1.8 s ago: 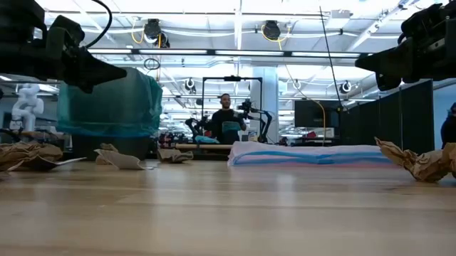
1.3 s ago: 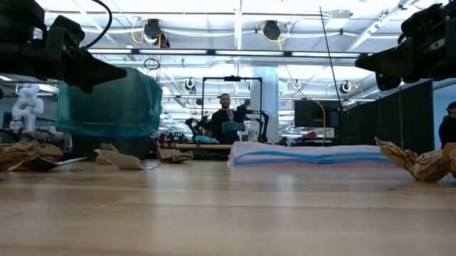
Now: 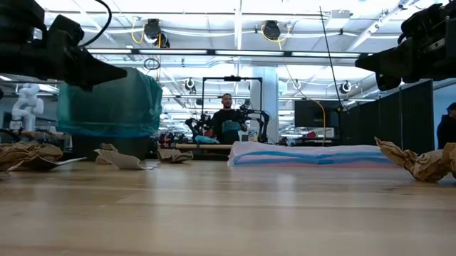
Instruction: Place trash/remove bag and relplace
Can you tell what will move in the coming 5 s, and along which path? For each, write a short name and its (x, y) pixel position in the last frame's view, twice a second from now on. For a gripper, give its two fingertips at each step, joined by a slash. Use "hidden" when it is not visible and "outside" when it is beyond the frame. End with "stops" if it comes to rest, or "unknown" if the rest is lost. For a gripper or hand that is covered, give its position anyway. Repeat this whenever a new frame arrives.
small crumpled brown paper: (107, 154) (107, 154) (107, 154) (107, 154) (107, 154) (107, 155) (106, 156) (148, 139) (146, 60) (129, 54) hidden
left gripper: (127, 73)/(125, 72) (127, 70)/(125, 69) (125, 53)/(123, 52) (139, 76)/(136, 74) (121, 122)/(123, 120) (105, 149)/(110, 147) (104, 161)/(109, 159) (150, 141)/(153, 139) (152, 65)/(149, 64) (135, 60)/(130, 59) (135, 67)/(133, 65)

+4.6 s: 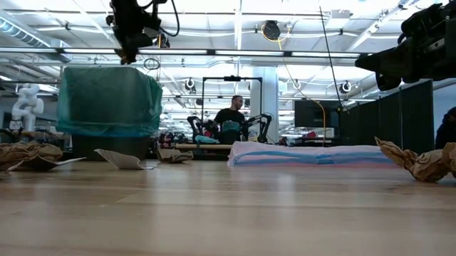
brown paper scrap: (175, 156) (175, 156) (175, 156) (175, 156) (180, 142) (185, 127) (180, 80) (138, 57) hidden hidden hidden
left gripper: (131, 63)/(127, 61) (136, 68)/(134, 66) (177, 58)/(181, 55) (187, 125)/(191, 122) (188, 123)/(191, 120) (188, 121)/(191, 118) (181, 81)/(184, 78) (143, 59)/(141, 58) (130, 65)/(131, 63) (103, 80)/(106, 78) (71, 110)/(76, 108)
right gripper: (355, 64)/(358, 61) (355, 64)/(358, 61) (355, 64)/(358, 61) (355, 64)/(358, 61) (355, 62)/(357, 59) (354, 60)/(357, 57) (355, 55)/(357, 52) (355, 48)/(358, 45) stops

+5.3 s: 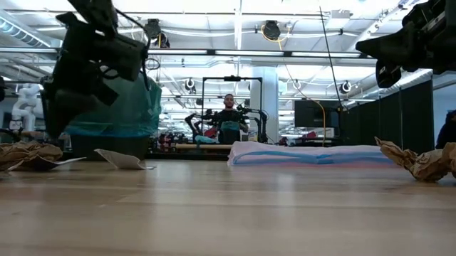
trash bin with green bag: (110, 113) (110, 113) (110, 113) (110, 113) (110, 113) (134, 111) (155, 110) (164, 109) (173, 108) stops
left gripper: (52, 139)/(58, 136) (44, 158)/(49, 156) (66, 140)/(71, 138) (97, 113)/(101, 111) (127, 86)/(131, 84) (151, 76)/(155, 75) (168, 72)/(171, 70) (176, 67)/(179, 66) (185, 63)/(188, 62) (179, 57)/(182, 55) (172, 57)/(176, 55)
right gripper: (356, 47)/(358, 44) (356, 47)/(358, 44) (355, 36)/(358, 33) (355, 22)/(358, 19) (354, 8)/(357, 6) (348, 2)/(351, 1) (351, 12)/(350, 11) (371, 43)/(359, 37) (390, 74)/(369, 64) (412, 114)/(389, 110) (403, 161)/(389, 162)

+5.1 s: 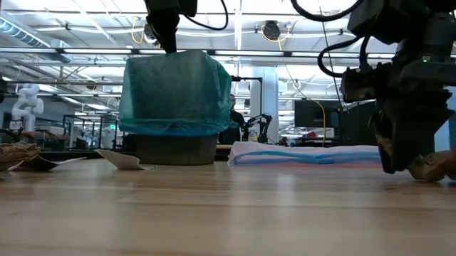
twisted brown paper: (422, 161) (330, 96) (239, 31) (201, 41) hidden hidden hidden hidden hidden hidden hidden
left gripper: (171, 57)/(175, 55) (183, 41)/(185, 39) (195, 26)/(196, 23) (185, 25)/(185, 22) (167, 8)/(166, 5) (159, 1)/(157, 0) (160, 3)/(158, 1) (161, 3)/(159, 1) (161, 2)/(159, 0) (161, 1)/(160, 0) (166, 8)/(164, 6)
right gripper: (400, 171)/(388, 173) (314, 91)/(311, 94) (228, 11)/(234, 16) (196, 24)/(201, 23) (217, 26)/(217, 16) (361, 12)/(361, 6) outside outside outside (217, 0)/(222, 0) (196, 5)/(202, 10)

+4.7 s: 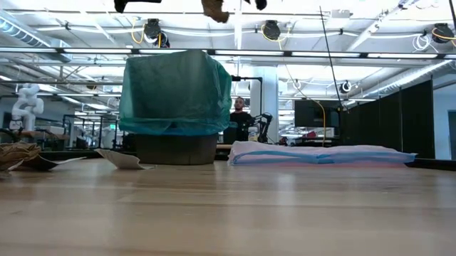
crumpled brown paper: hidden hidden hidden hidden hidden hidden hidden hidden hidden (442, 121) (314, 62)
left gripper: (161, 1)/(160, 0) (167, 11)/(166, 8) (164, 14)/(163, 11) (160, 21)/(160, 18) (159, 22)/(159, 19) (159, 23)/(159, 20) (158, 23)/(158, 20) stops
right gripper: (205, 0)/(210, 0) (216, 12)/(220, 15) (334, 37)/(322, 24) (399, 30)/(384, 15) outside outside outside outside outside (447, 121)/(436, 115) (314, 68)/(309, 61)

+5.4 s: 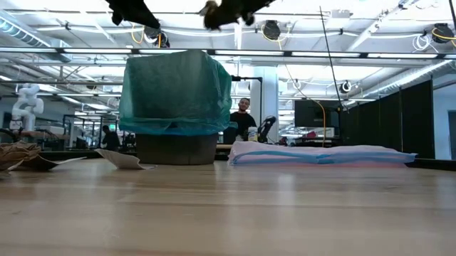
crumpled brown paper: (212, 14) (189, 41) hidden hidden hidden hidden hidden hidden hidden hidden hidden
left gripper: (159, 28)/(159, 25) (157, 31)/(157, 28) (154, 34)/(155, 31) (153, 35)/(154, 32) (152, 36)/(154, 33) (153, 40)/(155, 37) (156, 48)/(158, 45) (158, 52)/(160, 49) (158, 52)/(160, 49) (158, 46)/(160, 43) (158, 39)/(160, 36)
right gripper: (207, 26)/(208, 17) (187, 50)/(188, 43) (180, 49)/(186, 48) (256, 37)/(258, 33) (346, 54)/(343, 48) (400, 76)/(394, 70) outside outside outside outside (227, 16)/(230, 11)

